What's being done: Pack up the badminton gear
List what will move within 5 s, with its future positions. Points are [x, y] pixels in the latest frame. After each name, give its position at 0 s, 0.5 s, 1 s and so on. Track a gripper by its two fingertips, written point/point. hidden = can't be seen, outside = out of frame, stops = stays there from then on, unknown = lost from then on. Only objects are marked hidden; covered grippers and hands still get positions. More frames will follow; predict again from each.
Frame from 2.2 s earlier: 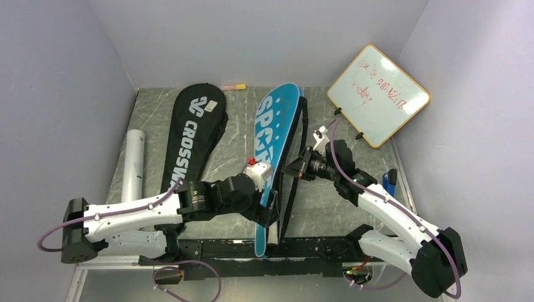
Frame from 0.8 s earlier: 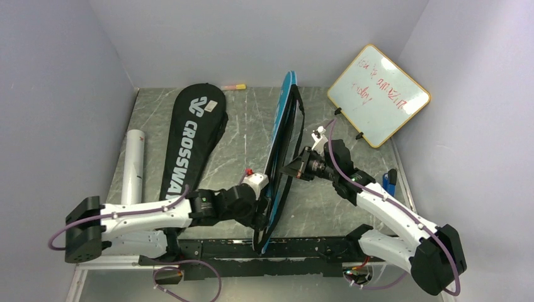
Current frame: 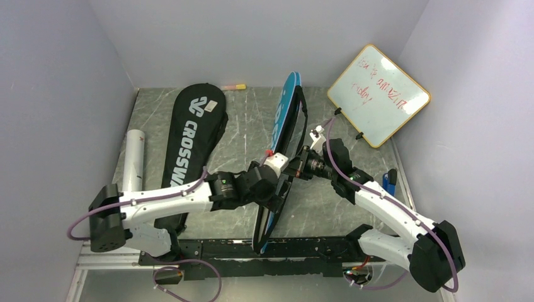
blue SPORT racket bag: [281, 155] [278, 156] [275, 159] [273, 162] stops
robot's left gripper: [262, 188]/[282, 201] [262, 190]/[262, 190] [245, 192]/[245, 192] [241, 196]/[241, 197] [244, 201]/[244, 201] stops
robot's right gripper: [280, 169]/[280, 169] [280, 160]/[286, 162] [320, 132]/[327, 135] [339, 137]/[343, 140] [330, 134]/[331, 137] [321, 129]/[322, 131] [320, 124]/[321, 126] [319, 119]/[320, 122] [318, 116]/[319, 120] [319, 117]/[320, 122] [323, 120]/[325, 127]

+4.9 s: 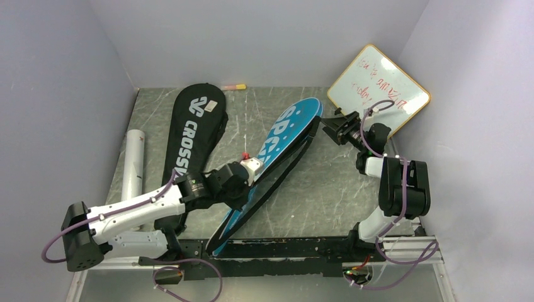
robot's right gripper: [322, 119]/[324, 127] [326, 120]/[327, 123] [321, 116]/[321, 118] [317, 115]/[317, 115] [316, 118]/[316, 118] [293, 134]/[293, 134] [268, 164]/[268, 164] [256, 186]/[256, 185] [273, 174]/[280, 172] [267, 179]/[274, 177] [274, 194]/[281, 193]

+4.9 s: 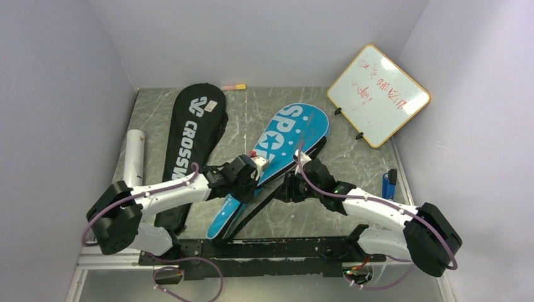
robot's left gripper: [251, 197]/[252, 198] [252, 187]/[265, 194] [230, 170]/[245, 174] [231, 174]/[246, 177] [239, 178]/[248, 180] [245, 177]/[245, 177] stops
robot's right gripper: [275, 196]/[282, 195] [276, 194]/[284, 192] [273, 202]/[280, 198] [268, 201]/[273, 197] [272, 198]/[274, 196] [269, 203]/[269, 203] [262, 217]/[265, 214] [277, 192]/[286, 187] [274, 198]/[282, 193] [274, 196]/[275, 196] [258, 218]/[258, 217]

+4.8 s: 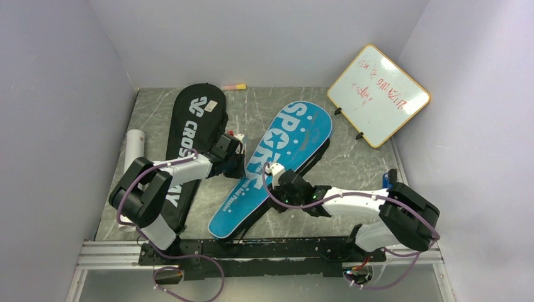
robot's left gripper: [244, 176]/[244, 176] [244, 176]/[244, 176] [243, 174]/[243, 174] [223, 151]/[245, 153] [199, 160]/[222, 160] [185, 163]/[209, 163] [170, 161]/[193, 158] [173, 157]/[196, 155] [181, 144]/[202, 146] [184, 146]/[206, 149] [185, 146]/[206, 150]
robot's right gripper: [268, 203]/[269, 203] [230, 245]/[230, 244] [233, 229]/[240, 220] [275, 173]/[298, 166] [279, 178]/[303, 165] [317, 147]/[342, 146] [329, 143]/[353, 144] [328, 149]/[351, 151] stops

